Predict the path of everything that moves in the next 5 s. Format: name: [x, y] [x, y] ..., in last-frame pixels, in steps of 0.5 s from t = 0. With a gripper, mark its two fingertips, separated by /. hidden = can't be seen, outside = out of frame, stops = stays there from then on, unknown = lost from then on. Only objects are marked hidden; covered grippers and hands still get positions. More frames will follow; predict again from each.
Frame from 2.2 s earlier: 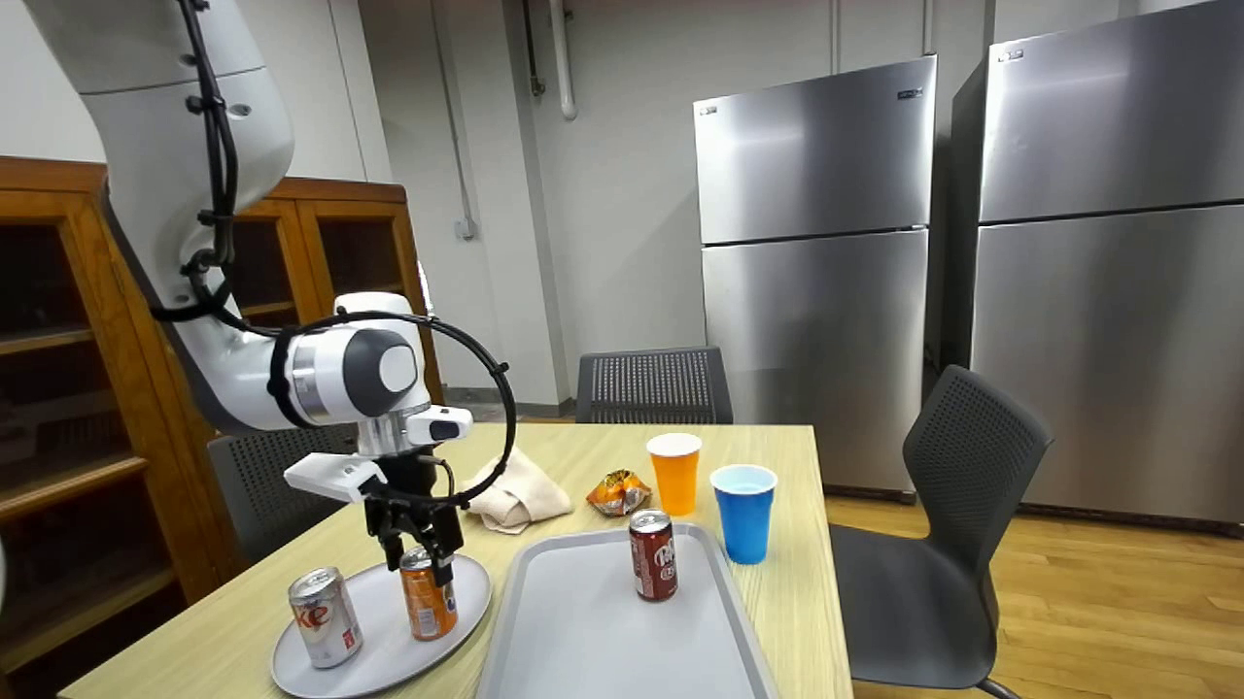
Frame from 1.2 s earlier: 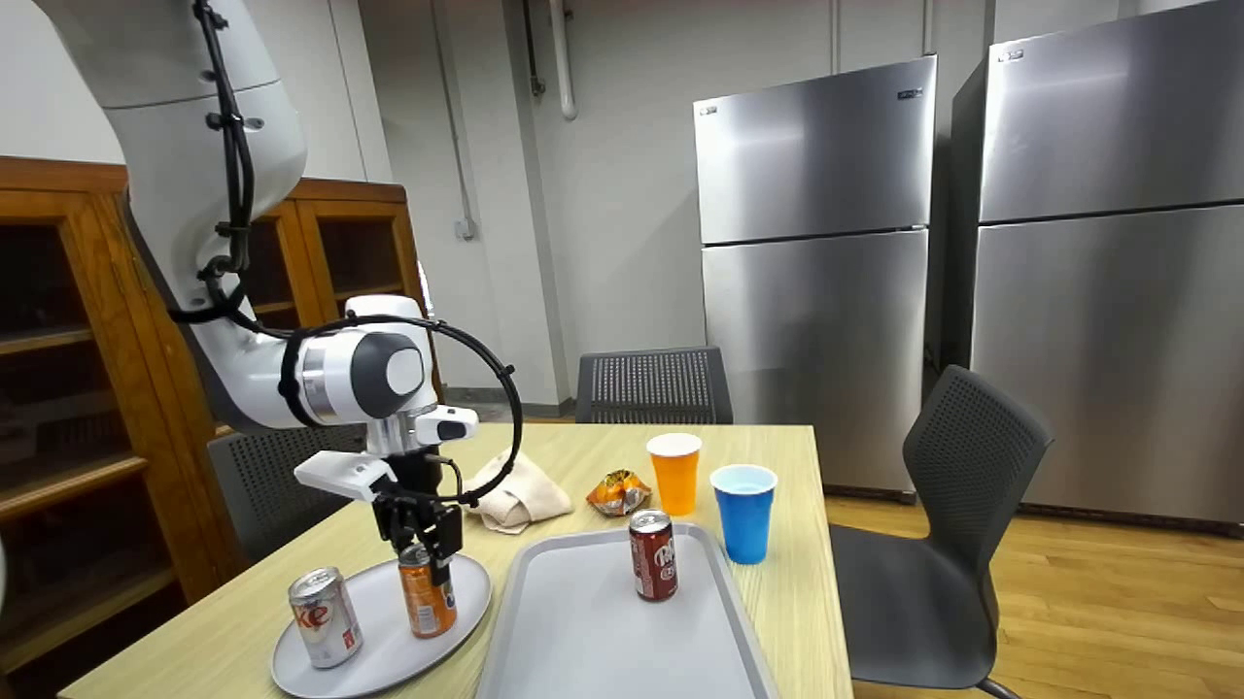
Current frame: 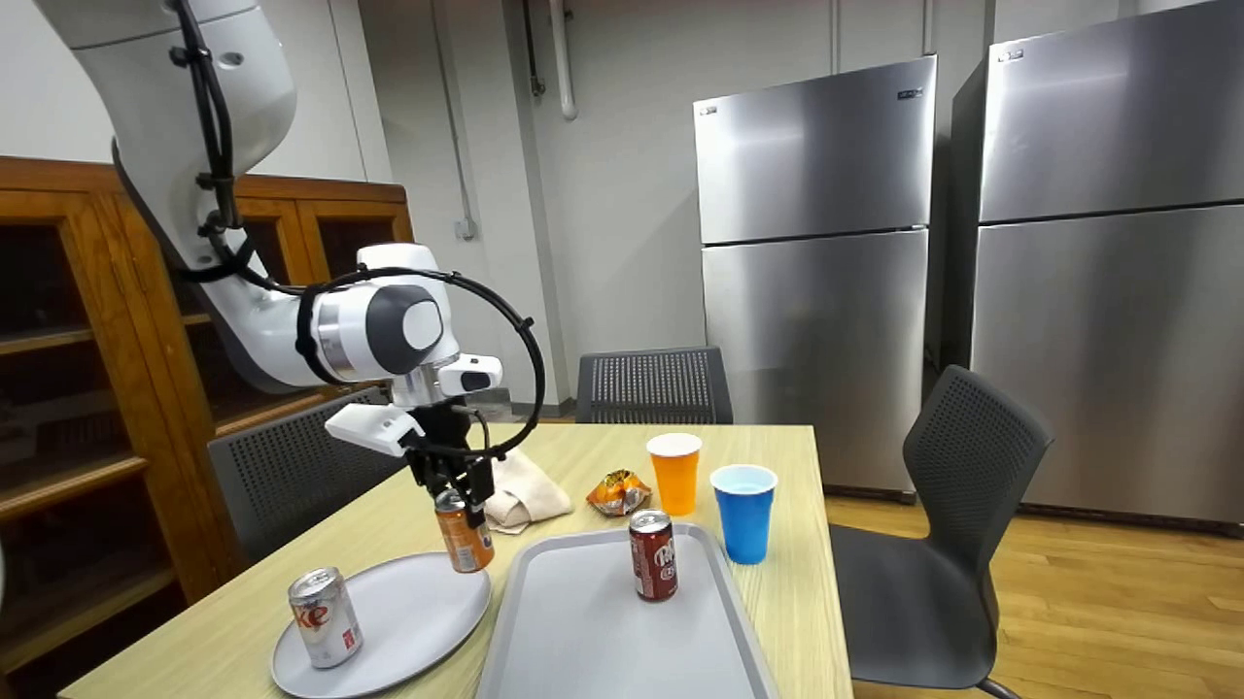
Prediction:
orange soda can: [465, 530] [496, 532] [534, 553] [573, 575] [597, 599] [620, 624] [620, 639] stops
gripper: [478, 523]/[448, 514] [510, 525]/[480, 515] [547, 545]/[517, 532] [587, 571]/[555, 554] [618, 597]/[586, 576] [637, 621]/[605, 595] [635, 640]/[602, 611] [647, 628]/[598, 588] [643, 576]/[590, 549] [589, 530]/[540, 512] [528, 507]/[479, 495]

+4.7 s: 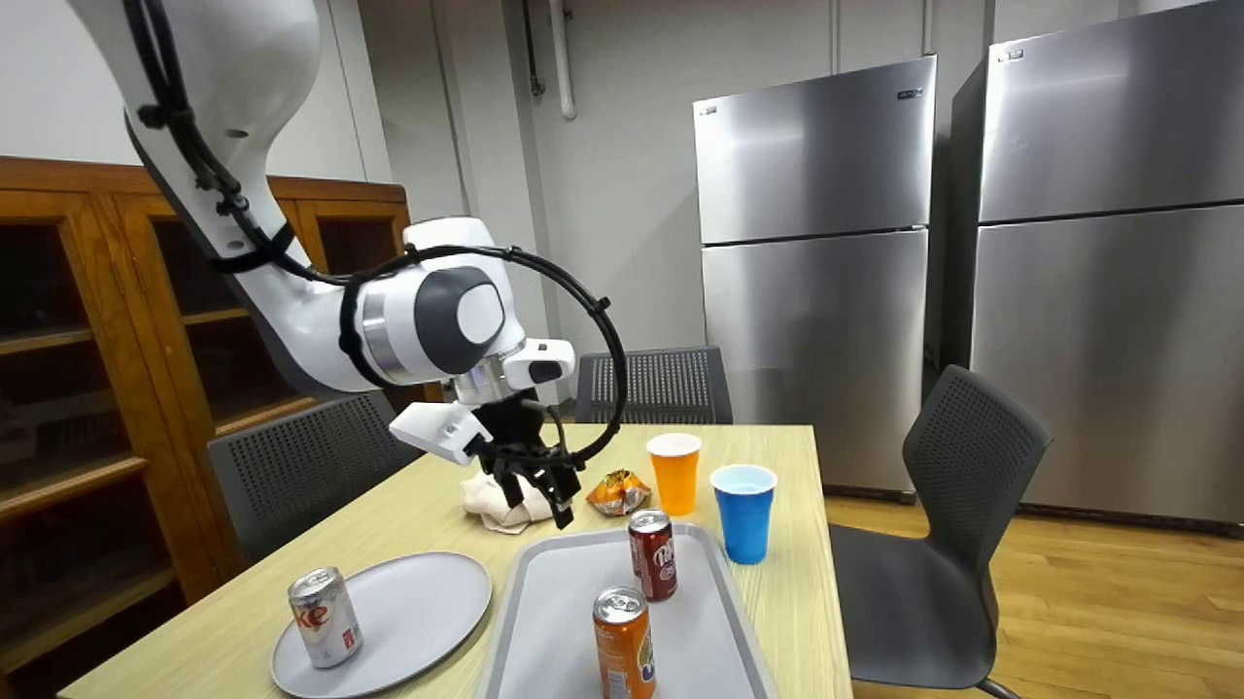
gripper: [567, 522]/[518, 505] [511, 500]/[461, 490] [459, 490]/[408, 484] [415, 502]/[362, 498] [395, 518]/[338, 517] [391, 533]/[333, 534] [387, 543]/[326, 547] [378, 560]/[315, 564] [365, 581]/[300, 586] [359, 595]/[291, 601] [348, 604]/[301, 608]

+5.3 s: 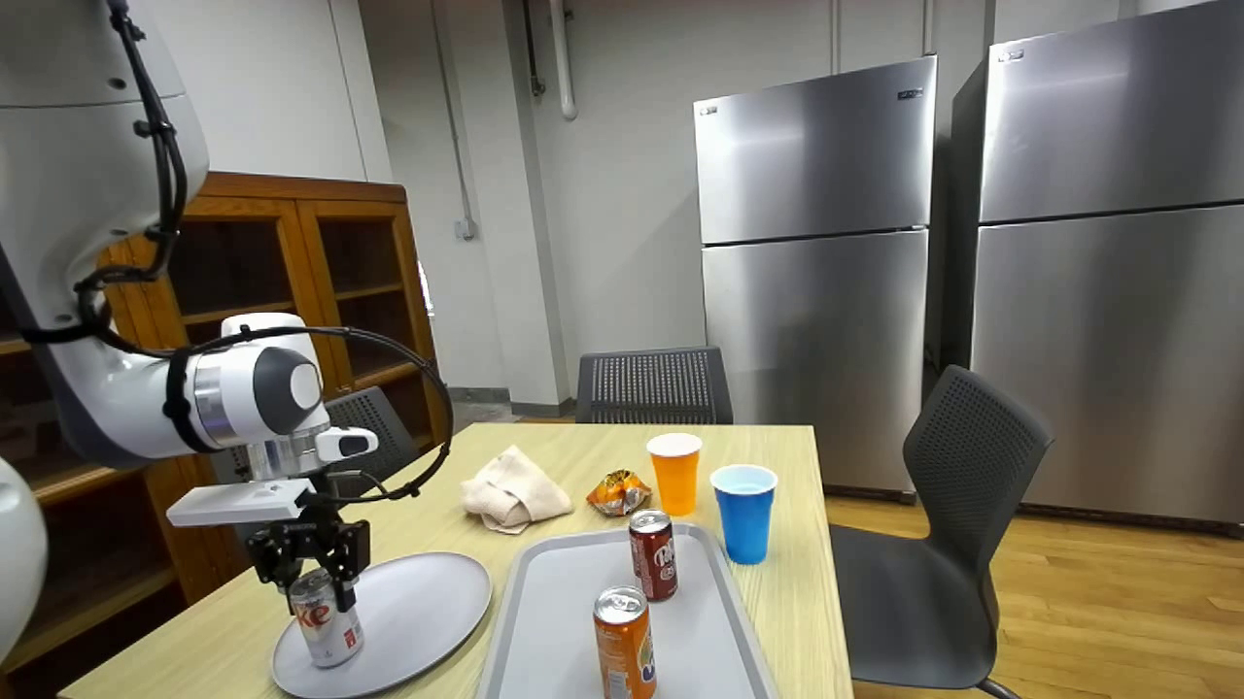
silver Diet Coke can: [327, 617] [347, 585] [386, 562] [426, 541] [466, 532] [501, 530] [524, 542] [539, 560] [546, 570] stops
gripper: [348, 604]/[303, 608] [367, 573]/[324, 577] [395, 541]/[354, 544] [443, 528]/[404, 529] [484, 524]/[448, 523] [521, 523]/[485, 521] [547, 536]/[510, 532] [559, 553]/[522, 549] [562, 564]/[525, 559] [574, 553]/[525, 546] [580, 527]/[530, 521]

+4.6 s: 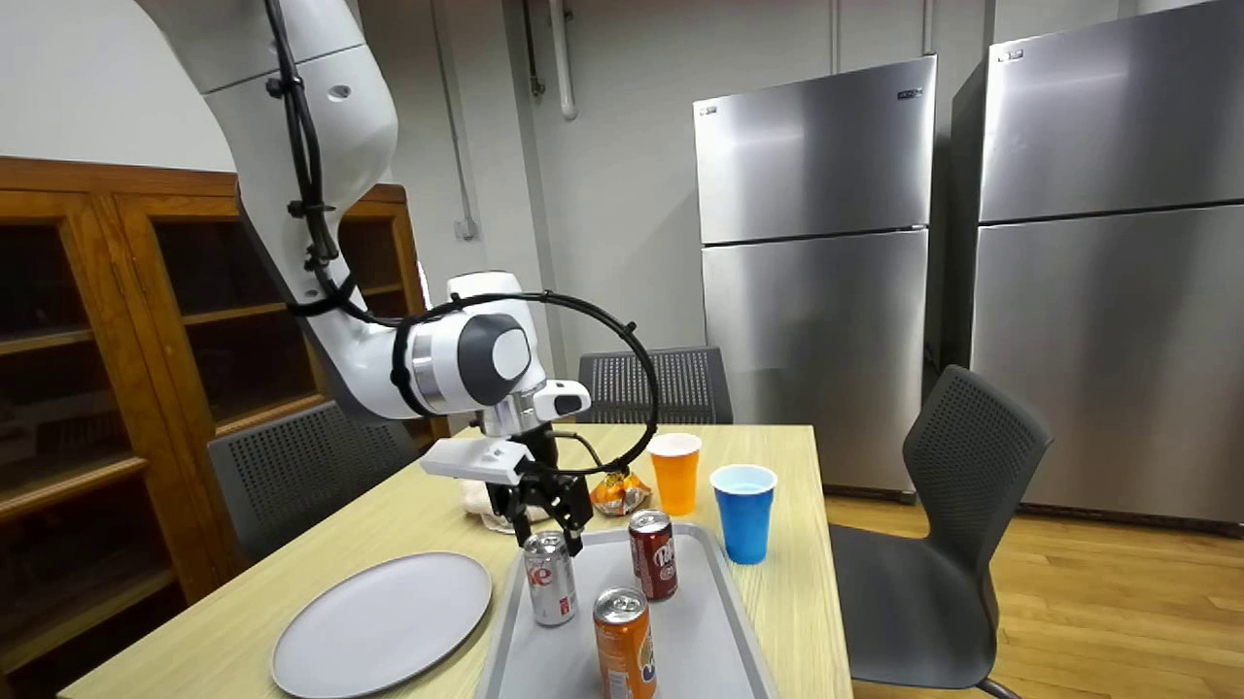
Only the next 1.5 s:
gripper: [576, 550]/[527, 544] [580, 519]/[529, 514] [568, 491]/[515, 487] [550, 477]/[496, 478]

